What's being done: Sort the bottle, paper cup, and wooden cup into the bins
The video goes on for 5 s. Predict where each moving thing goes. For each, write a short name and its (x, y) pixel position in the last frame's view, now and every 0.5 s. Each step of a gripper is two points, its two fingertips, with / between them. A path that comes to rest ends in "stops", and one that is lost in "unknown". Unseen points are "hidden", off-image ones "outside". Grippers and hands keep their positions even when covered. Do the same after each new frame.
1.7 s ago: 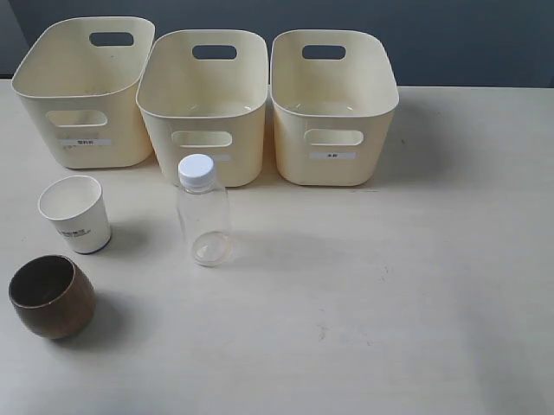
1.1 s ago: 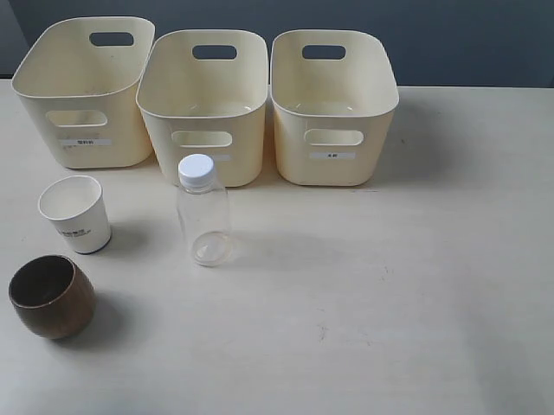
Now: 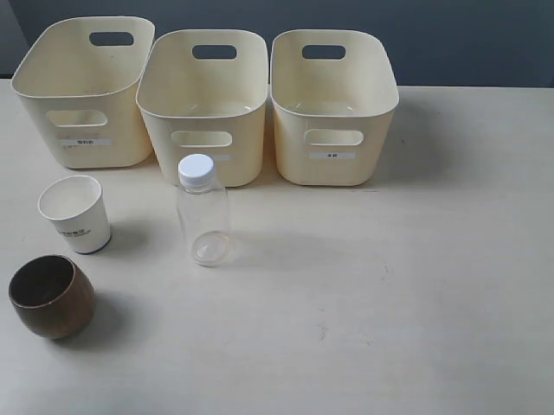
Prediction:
clear plastic bottle with white cap: (204, 212) (204, 212) (204, 212) (204, 212) (204, 212) (204, 212) (204, 212) (204, 212) (206, 211) (183, 173) (118, 86)
black robot gripper: outside (526, 26)/(552, 45) (435, 27)/(491, 100) (271, 59)/(289, 133) (195, 110)/(218, 154) (164, 155)/(192, 179) (161, 167)/(187, 190) (163, 170)/(187, 194) (174, 173)/(184, 198) (155, 136)/(158, 168) (78, 53)/(83, 85)

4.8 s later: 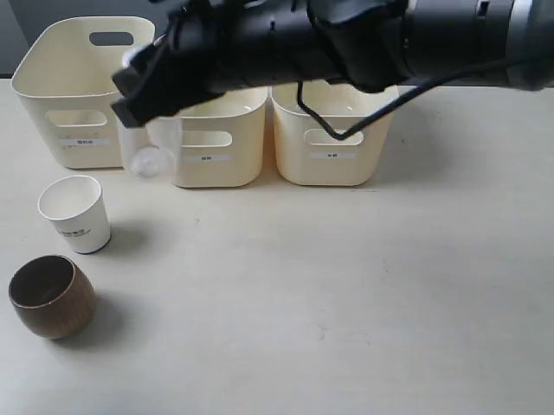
clear plastic bottle with white cap: (148, 117) (73, 39) (93, 48) (103, 62) (104, 74) (86, 95) (86, 111) hidden hidden (87, 114) (87, 114)
black robot gripper: (117, 80)/(121, 119) (19, 13)/(26, 35) (59, 22)/(56, 59) (77, 37)/(71, 80) (78, 50)/(74, 91) (65, 52)/(66, 90) (60, 64)/(74, 93) (62, 175)/(82, 190) (73, 215)/(97, 231) (82, 226)/(111, 246) (85, 224)/(113, 244)

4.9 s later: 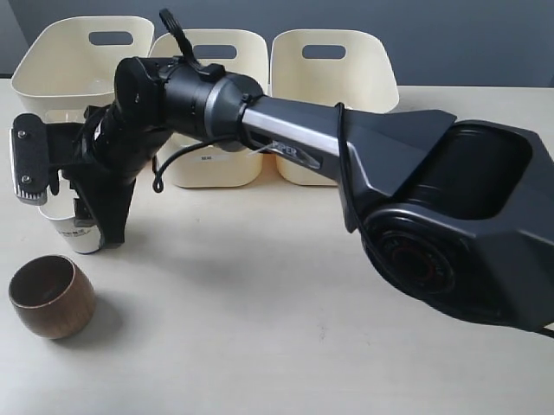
white paper cup: (76, 214) (81, 205) (78, 162) (65, 90) (90, 60) (138, 69) (187, 77) (196, 88) (195, 99) (194, 111) (192, 114)
black robot gripper: (82, 222)/(112, 242) (95, 229)/(116, 252) (90, 203)/(103, 222) (76, 142)/(86, 162) (92, 110)/(97, 130) (128, 102)/(125, 121) (163, 95)/(152, 112) (174, 96)/(161, 112) (178, 100)/(164, 114) (182, 104)/(168, 117) (173, 79)/(153, 91)

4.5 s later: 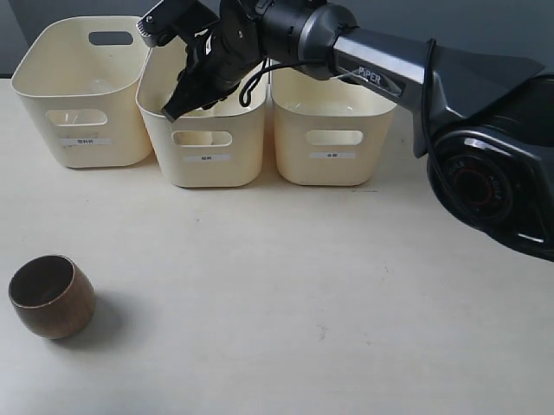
black robot gripper: (182, 104)/(168, 117) (173, 79)/(153, 91) (164, 55)/(138, 65) (149, 49)/(112, 58) (140, 59)/(93, 66) (143, 69)/(94, 72) (146, 75)/(100, 77) (147, 86)/(108, 84) (114, 117)/(81, 114) (68, 207)/(41, 238) (60, 304)/(89, 325)

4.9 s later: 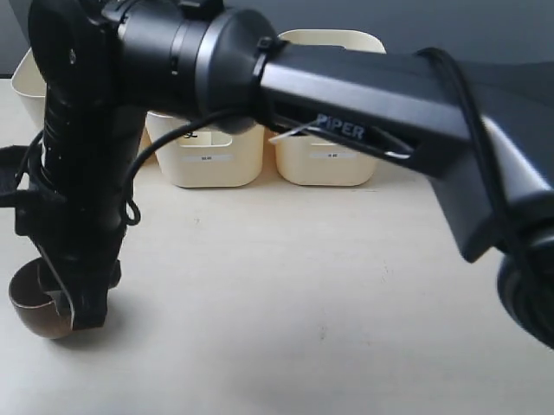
brown wooden cup: (52, 297) (52, 297) (52, 297) (65, 284) (74, 278) (73, 168) (159, 27) (216, 13) (223, 12) (230, 15) (239, 24)
black robot gripper: (61, 304)/(88, 325) (58, 302)/(91, 326) (56, 300)/(94, 328) (71, 313)/(99, 342) (82, 318)/(104, 342) (85, 221)/(101, 245) (159, 67)/(164, 85) (207, 41)/(207, 56) (211, 40)/(210, 55) (217, 41)/(215, 56) (223, 46)/(220, 61)

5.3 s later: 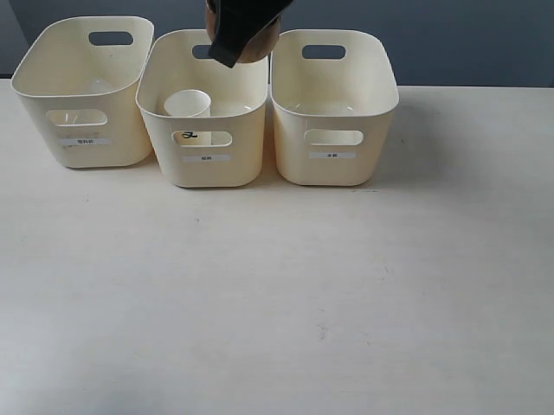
brown wooden cup: (243, 29) (277, 30) (312, 36) (339, 57) (322, 87) (332, 99) (305, 94) stops
black robot gripper: (226, 48)/(222, 62) (257, 50)/(251, 64) (290, 52)/(283, 66) (318, 60)/(310, 73) (305, 89)/(293, 105) (316, 92)/(305, 106) (317, 73)/(305, 100) (378, 49)/(367, 76) (440, 25)/(428, 52) (479, 14)/(473, 36) (513, 7)/(512, 27)

